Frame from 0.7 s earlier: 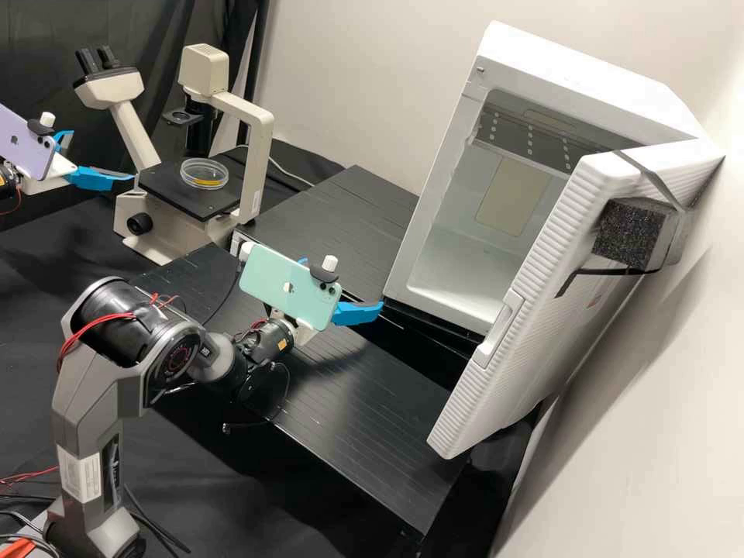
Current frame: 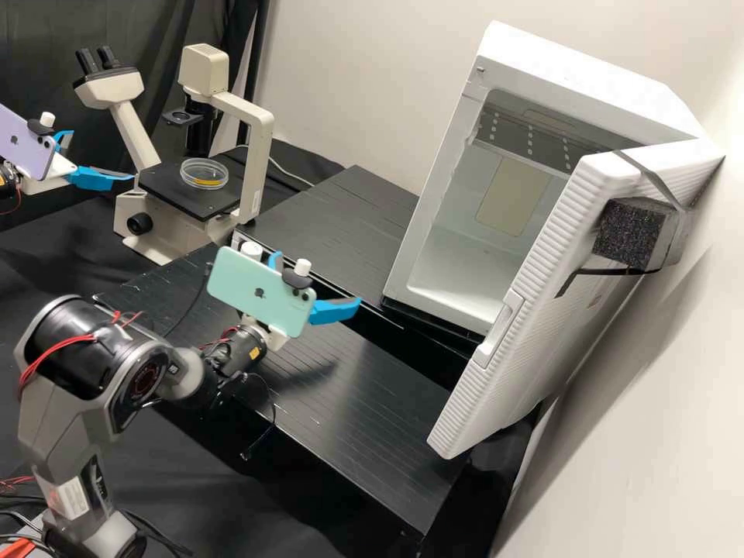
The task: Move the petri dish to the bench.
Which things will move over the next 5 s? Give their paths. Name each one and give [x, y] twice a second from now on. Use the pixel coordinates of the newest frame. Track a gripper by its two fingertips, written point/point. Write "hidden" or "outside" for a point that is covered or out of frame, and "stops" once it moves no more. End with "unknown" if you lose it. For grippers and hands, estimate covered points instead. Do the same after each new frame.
clear petri dish: [205, 174] [205, 174] [205, 174] [205, 174] [205, 174] [205, 174] [205, 174] [206, 174] [207, 174] [210, 176] [218, 189]
robot's right gripper: [359, 306]/[265, 252] [287, 214]/[175, 180] [254, 188]/[149, 157] [239, 182]/[139, 153] [232, 177]/[136, 155] [238, 188]/[147, 160] [238, 189]/[165, 166] [232, 186]/[169, 167] [233, 187]/[170, 169] stops

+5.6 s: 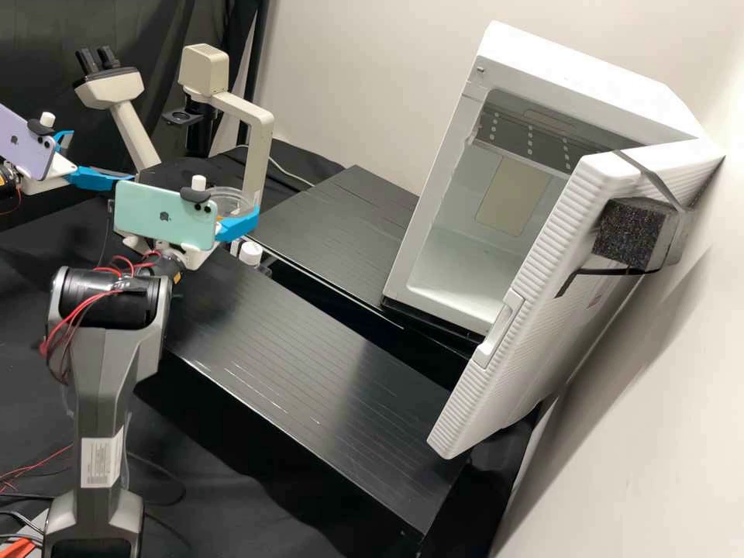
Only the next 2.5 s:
clear petri dish: [228, 206] [287, 301] [300, 322] [309, 335] stops
robot's right gripper: [259, 212]/[187, 191] [318, 311]/[254, 279] [337, 349]/[277, 307] [343, 367]/[259, 308] [345, 369]/[261, 304] [340, 342]/[243, 267]

